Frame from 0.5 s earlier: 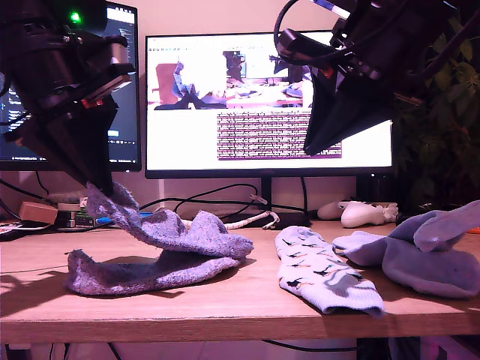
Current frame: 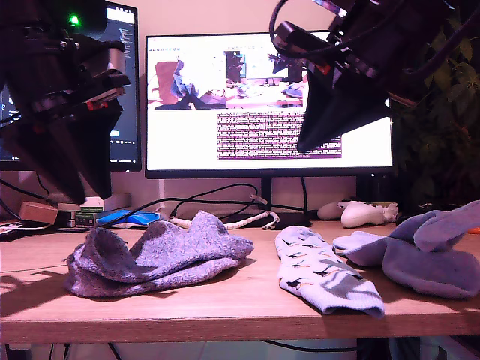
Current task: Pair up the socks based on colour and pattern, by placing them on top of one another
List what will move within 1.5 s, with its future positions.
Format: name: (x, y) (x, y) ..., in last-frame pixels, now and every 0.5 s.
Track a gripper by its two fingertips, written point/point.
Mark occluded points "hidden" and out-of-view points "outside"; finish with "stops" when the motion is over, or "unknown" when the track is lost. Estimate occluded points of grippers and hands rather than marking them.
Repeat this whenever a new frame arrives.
left gripper: (81, 204)/(107, 200) (129, 120)/(134, 118) outside outside
right gripper: (298, 150)/(302, 154) (359, 128)/(361, 130) outside outside

